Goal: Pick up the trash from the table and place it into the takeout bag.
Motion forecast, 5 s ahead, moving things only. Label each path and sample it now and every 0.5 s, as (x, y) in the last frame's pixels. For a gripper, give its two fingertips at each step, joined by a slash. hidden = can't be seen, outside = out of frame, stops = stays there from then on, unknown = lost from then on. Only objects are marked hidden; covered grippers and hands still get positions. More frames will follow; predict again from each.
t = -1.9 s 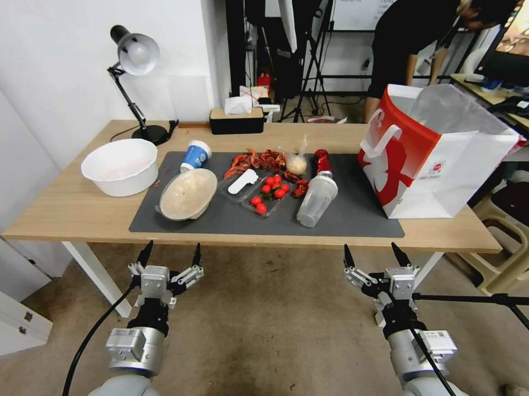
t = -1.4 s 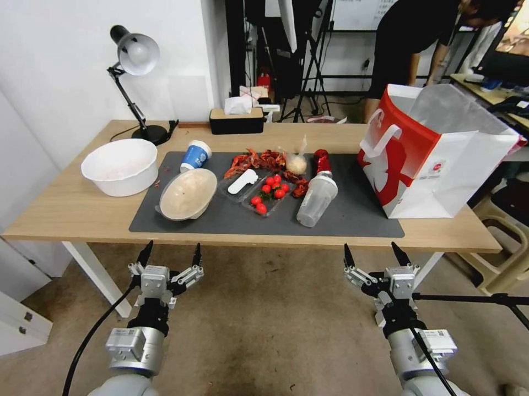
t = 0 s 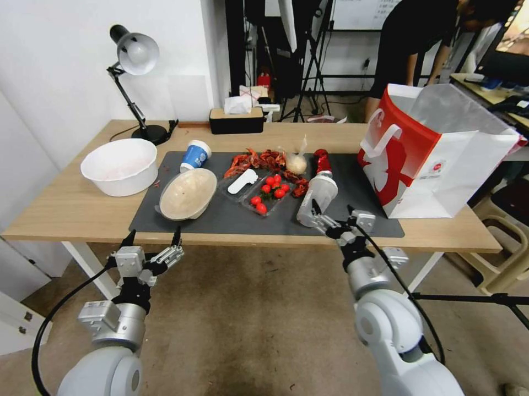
clear plastic cup: (317, 200) (317, 200) (317, 200) (317, 200) (342, 167) (374, 126) (399, 93) hidden hidden hidden hidden
robot's right gripper: (348, 205)/(314, 199) (331, 213)/(298, 204) (331, 214)/(299, 205) (324, 212)/(296, 204) (323, 214)/(305, 209) (335, 183)/(315, 179) (430, 101)/(406, 95) (456, 115)/(436, 103) (464, 121)/(430, 100) (433, 82)/(402, 61) (386, 170)/(342, 175)

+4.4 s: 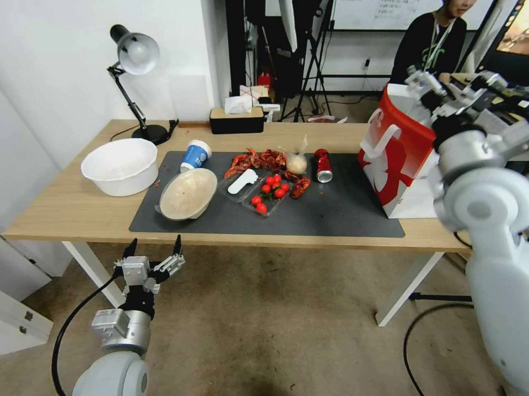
crushed red can: (322, 166) (322, 166) (322, 166) (322, 166) (322, 166) (322, 166) (322, 166) (322, 157) (322, 137) (322, 116) (393, 88)
robot's right gripper: (443, 79)/(413, 55) (388, 148)/(346, 150) (377, 228)/(334, 230) (374, 238)/(333, 238) (371, 208)/(334, 204) (353, 176)/(321, 171) (343, 168)/(313, 163) (334, 171)/(312, 168) (333, 174)/(318, 171) (333, 172)/(318, 169) (337, 116)/(320, 113)

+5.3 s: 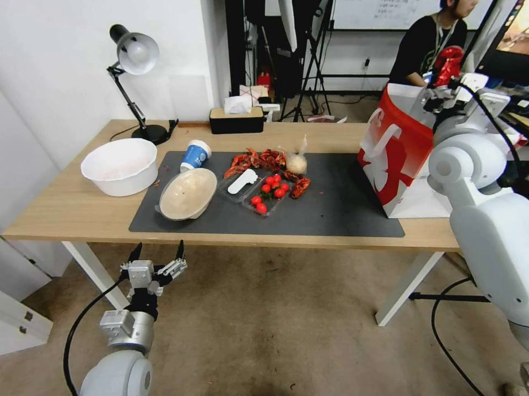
robot's right gripper: (431, 79)/(409, 74) (468, 84)/(426, 71) (407, 66)/(367, 62) (376, 179)/(330, 186) (387, 223)/(341, 224) (379, 248)/(337, 247) (384, 202)/(343, 199) (347, 156)/(315, 151) (326, 157)/(298, 152) (316, 161)/(290, 157) (309, 162)/(290, 159)

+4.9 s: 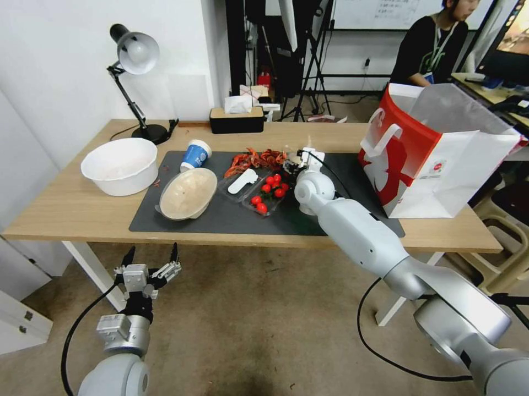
plastic-wrapped bun: (298, 162) (299, 160) (310, 118) (391, 78) (448, 79) hidden hidden hidden hidden hidden hidden
robot's left gripper: (135, 247)/(176, 244) (136, 248)/(176, 244) (137, 247)/(177, 244) (138, 247)/(178, 244) (141, 247)/(181, 244) (139, 248)/(180, 245) (140, 248)/(181, 245) (139, 248)/(179, 245) (139, 247)/(179, 245) (139, 246)/(179, 244) (139, 235)/(180, 237)
robot's right gripper: (311, 162)/(288, 158) (304, 161)/(297, 160) (304, 155)/(302, 154) (342, 79)/(339, 78) (460, 89)/(456, 88) (475, 92)/(448, 83) (474, 35)/(428, 23) (371, 128)/(328, 144) (388, 208)/(342, 214) (383, 242)/(341, 243) (382, 242)/(341, 242)

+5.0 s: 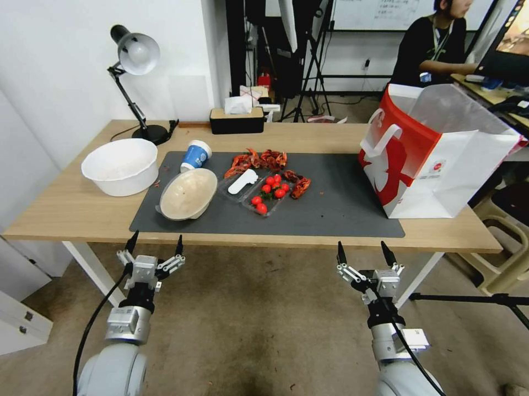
beige paper bowl: (188, 195) (188, 195) (188, 195) (188, 193) (187, 191) (187, 189) (214, 165) (252, 140) (297, 115) (347, 96) (403, 87)
robot's left gripper: (139, 235)/(180, 237) (154, 208)/(192, 225) (160, 201)/(192, 225) (173, 201)/(189, 217) (179, 210)/(185, 217) (186, 209)/(186, 209) (205, 190)/(205, 190) (240, 162)/(240, 162) (283, 131)/(283, 131) (336, 98)/(337, 99) (407, 79)/(407, 79)
robot's right gripper: (382, 242)/(341, 242) (382, 236)/(340, 236) (378, 233)/(336, 233) (376, 233)/(335, 232) (373, 232)/(334, 231) (373, 232)/(334, 231) (373, 231)/(334, 230) (375, 227)/(335, 226) (377, 228)/(334, 227) stops

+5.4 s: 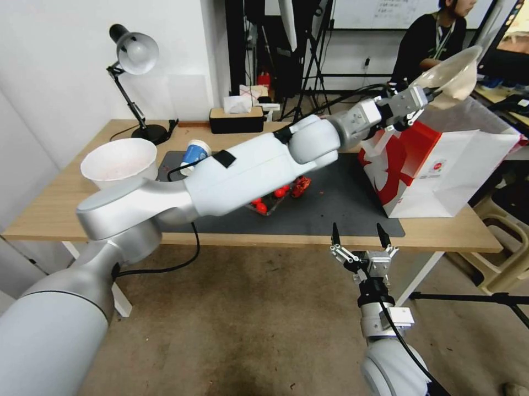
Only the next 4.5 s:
beige paper bowl: (448, 80) (463, 90) (453, 130) hidden hidden hidden hidden hidden hidden hidden
robot's left gripper: (442, 89)/(442, 90) (458, 98)/(458, 98) (442, 82)/(455, 102) (365, 67)/(396, 99) (255, 112)/(285, 132) (195, 136)/(229, 152) (166, 174)/(202, 186) (142, 201)/(180, 208) (130, 228)/(169, 232) (134, 227)/(173, 231)

